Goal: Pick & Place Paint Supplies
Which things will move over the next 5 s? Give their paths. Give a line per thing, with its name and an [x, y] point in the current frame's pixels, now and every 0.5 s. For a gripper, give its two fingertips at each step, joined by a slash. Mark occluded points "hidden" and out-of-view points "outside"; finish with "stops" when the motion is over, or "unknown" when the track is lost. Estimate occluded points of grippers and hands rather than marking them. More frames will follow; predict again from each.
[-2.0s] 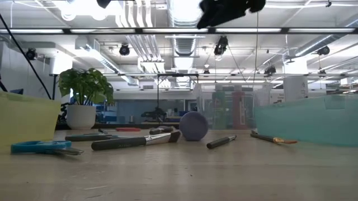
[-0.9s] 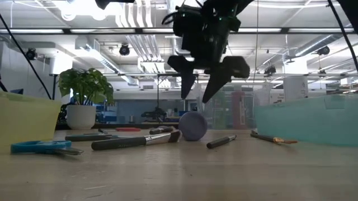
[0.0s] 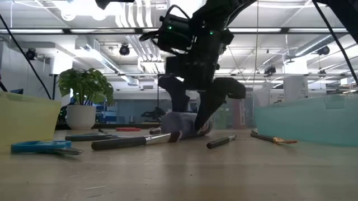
purple paint bottle: [187, 125] [181, 124] [188, 124] [188, 124] [186, 124] [184, 119] [188, 107] [188, 66] [200, 63] [248, 102] [254, 116]
teal plastic bin: [309, 120] [309, 120] [309, 120] [309, 120] [309, 120] [309, 120] [309, 120] [309, 120] [309, 120] [315, 120] [317, 121]
robot's left gripper: [135, 1]/outside [135, 0]/outside [135, 0]/outside [135, 0]/outside outside outside [135, 0]/outside [153, 33]/[153, 28] [170, 61]/[170, 60] [173, 52]/[173, 51] [155, 38]/[155, 37]
robot's right gripper: [194, 127]/[175, 122] [164, 95]/[161, 101] [204, 93]/[193, 96] [223, 115]/[210, 115] [216, 124]/[204, 123] [214, 126]/[208, 125] [217, 105]/[213, 106] [217, 57]/[212, 60] [213, 36]/[209, 39] [210, 30]/[210, 31] [229, 26]/[229, 27]

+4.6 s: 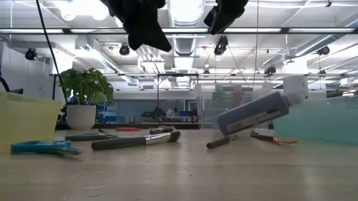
purple paint bottle: [260, 112] [252, 116] [245, 121] [246, 122] [245, 122] [243, 122] [239, 124] [235, 126] [230, 126] [224, 125] [221, 98]
paintbrush with gold ferrule: [273, 139] [273, 139] [273, 139] [273, 139] [273, 139] [277, 139] [296, 139] [306, 139] stops
robot's left gripper: [169, 49]/[170, 48] [151, 37]/[151, 36] [143, 34]/[143, 33] [140, 36]/[140, 35] stops
robot's right gripper: [213, 31]/[213, 31] [237, 28]/[236, 29] [276, 43]/[268, 56] [262, 89]/[263, 96] [265, 94]/[267, 100] [276, 101]/[278, 108] [277, 128]/[278, 131] [257, 116]/[264, 123] [247, 130]/[259, 135] [242, 132]/[254, 136] [249, 104]/[255, 111]

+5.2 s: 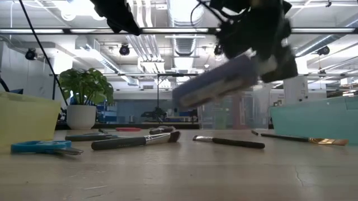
purple paint bottle: [222, 81] [305, 35] [325, 50] hidden hidden hidden hidden hidden hidden hidden hidden
robot's left gripper: [139, 35]/[138, 34] [137, 36]/[137, 35] [129, 42]/[129, 42] [90, 59]/[89, 58] [95, 52]/[94, 52] [98, 51]/[98, 50] [101, 49]/[100, 49] [109, 45]/[108, 44] stops
robot's right gripper: [265, 56]/[269, 69] outside outside outside outside outside outside outside outside outside outside

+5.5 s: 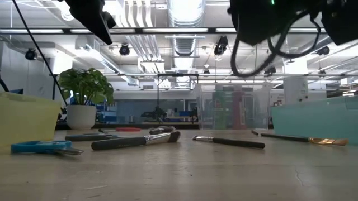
purple paint bottle: hidden hidden hidden hidden hidden hidden hidden hidden hidden [235, 38] [225, 51]
robot's right gripper: outside outside outside outside outside outside outside outside outside [247, 5]/[248, 11] [224, 33]/[228, 37]

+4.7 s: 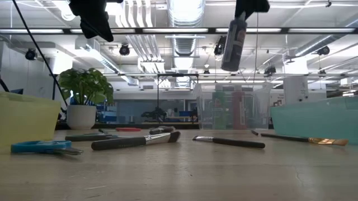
purple paint bottle: [234, 43] [219, 57] [235, 70] [246, 88] [239, 96] [237, 103] [235, 106] stops
robot's left gripper: [111, 41]/[111, 40] [111, 41]/[111, 40] [111, 41]/[111, 40] [113, 41]/[113, 40] [113, 41]/[113, 40] [113, 41]/[113, 40] [113, 41]/[113, 40] [113, 41]/[113, 41] [113, 42]/[113, 41] [130, 21]/[130, 17] [121, 46]/[119, 41]
robot's right gripper: [237, 18]/[240, 22] [222, 37]/[226, 40] [235, 49]/[239, 52] [242, 67]/[246, 68] [236, 75]/[241, 77] [232, 84]/[237, 85] [229, 87]/[235, 88] [228, 85]/[236, 88] [227, 53]/[236, 59] outside/[241, 4] outside

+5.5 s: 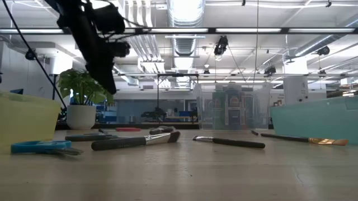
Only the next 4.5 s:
red-handled scissors: [128, 130] [128, 130] [128, 130] [128, 130] [128, 130] [128, 118] [129, 89] [107, 75] [51, 81] [6, 86]
robot's left gripper: [114, 94]/[115, 93] [137, 105]/[136, 104] [131, 116]/[128, 115] [126, 122]/[123, 122] [130, 130]/[127, 130] [129, 133]/[128, 133] [130, 101]/[130, 101] [123, 53]/[123, 52] [34, 40]/[34, 40] outside
robot's right gripper: outside outside outside outside outside outside/[249, 2] outside outside stops

